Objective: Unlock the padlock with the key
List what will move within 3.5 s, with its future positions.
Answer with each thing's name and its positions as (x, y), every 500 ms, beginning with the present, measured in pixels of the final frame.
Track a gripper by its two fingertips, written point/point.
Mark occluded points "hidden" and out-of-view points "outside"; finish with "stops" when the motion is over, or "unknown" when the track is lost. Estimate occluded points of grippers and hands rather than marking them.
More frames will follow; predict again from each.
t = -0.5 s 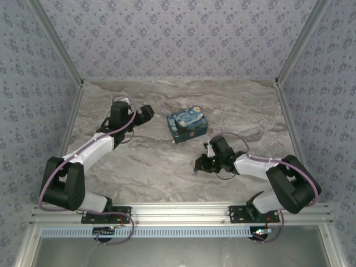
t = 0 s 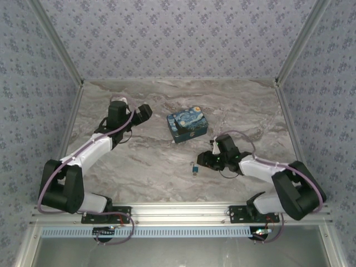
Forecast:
robot's left gripper: (134, 117)/(148, 109) (113, 107)/(130, 100) (96, 119)/(117, 114) (97, 132)/(118, 128) (101, 132)/(121, 130) (107, 129)/(126, 130) (100, 126)/(119, 125) (101, 127)/(120, 125)
robot's right gripper: (197, 161)/(203, 163) (226, 136)/(239, 140) (240, 133)/(259, 137) (242, 142)/(262, 144) (235, 134)/(254, 134) (237, 125)/(256, 125) stops

